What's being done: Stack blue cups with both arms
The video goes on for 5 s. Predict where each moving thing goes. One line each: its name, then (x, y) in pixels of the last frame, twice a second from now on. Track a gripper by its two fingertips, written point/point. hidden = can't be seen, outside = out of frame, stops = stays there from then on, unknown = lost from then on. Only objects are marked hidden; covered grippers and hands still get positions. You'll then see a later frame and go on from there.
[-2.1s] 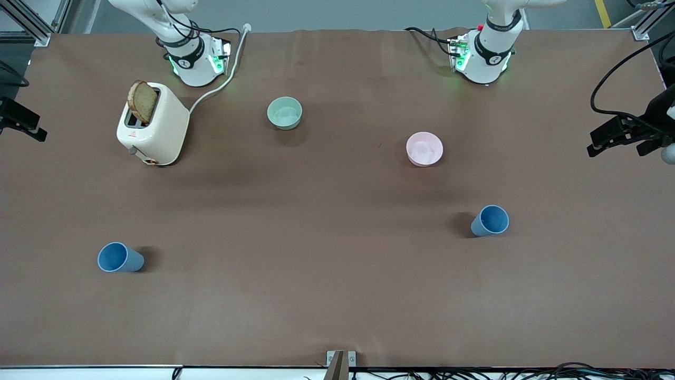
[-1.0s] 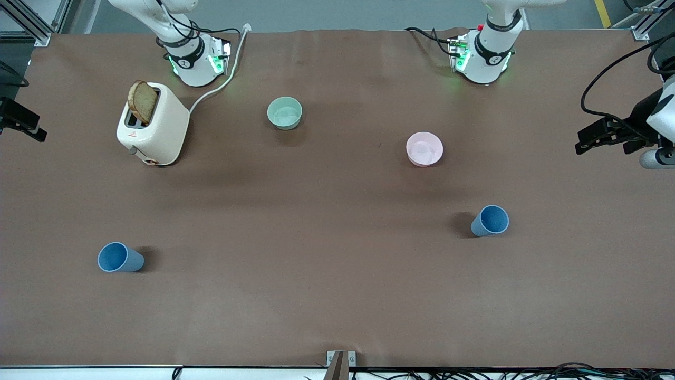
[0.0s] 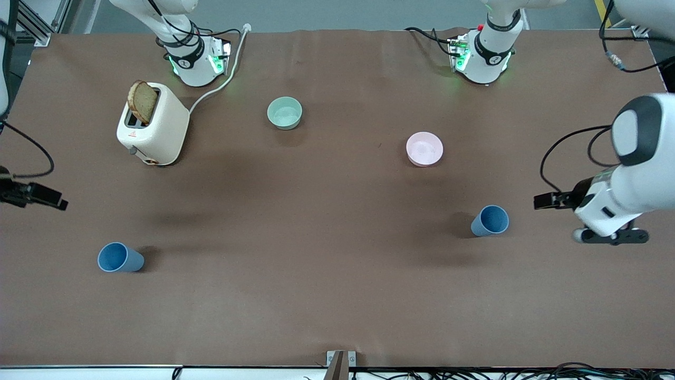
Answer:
blue cup: (120, 258) (120, 258) (120, 258) (120, 258) (108, 263) (60, 259) (53, 208) (57, 155) (60, 138) stops
blue cup: (490, 221) (490, 221) (490, 221) (490, 221) (495, 225) (477, 224) (428, 213) hidden hidden hidden (331, 186)
robot's left gripper: (535, 206)/(571, 206) (505, 220)/(535, 220) (499, 224)/(528, 224) (497, 223)/(518, 223) (506, 225)/(508, 225) (500, 229)/(502, 229) (404, 210)/(406, 211) (352, 201)/(353, 202) (342, 192)/(344, 194) (335, 188)/(343, 196) (355, 187)/(383, 208)
robot's right gripper: (26, 204)/(63, 206) (58, 245)/(86, 248) (82, 256)/(106, 258) (97, 260)/(108, 261) (97, 264)/(98, 264) (34, 265)/(37, 265) (32, 211)/(34, 211) (39, 148)/(41, 148) (34, 137)/(36, 137) stops

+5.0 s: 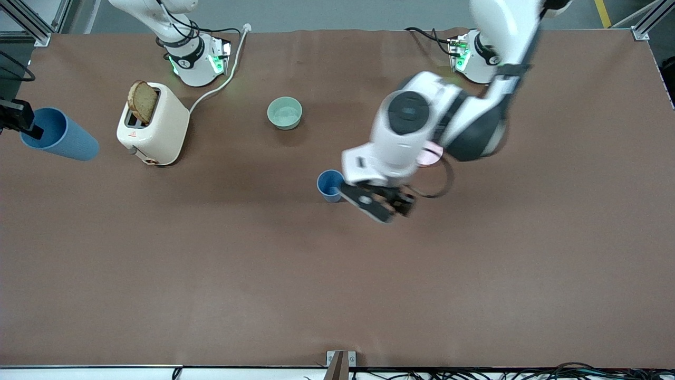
blue cup: (59, 134) (138, 156) (252, 173) (305, 177) (315, 179) (324, 181) (331, 183) stops
robot's left gripper: (364, 191)/(393, 212) (474, 224)/(512, 235) (537, 218)/(580, 215) (622, 196)/(668, 190) (607, 186)/(651, 181) (603, 185)/(647, 180) (604, 179)/(647, 174) (597, 176)/(641, 172) (596, 173)/(640, 170) stops
robot's right gripper: (38, 135)/(40, 135) (113, 159)/(115, 159) (245, 176)/(247, 176) (298, 178)/(300, 178) (310, 175)/(311, 175) (312, 177)/(313, 177) (305, 179)/(319, 179) (257, 182)/(290, 186) (129, 182)/(168, 186) (18, 148)/(63, 154) outside/(22, 117)

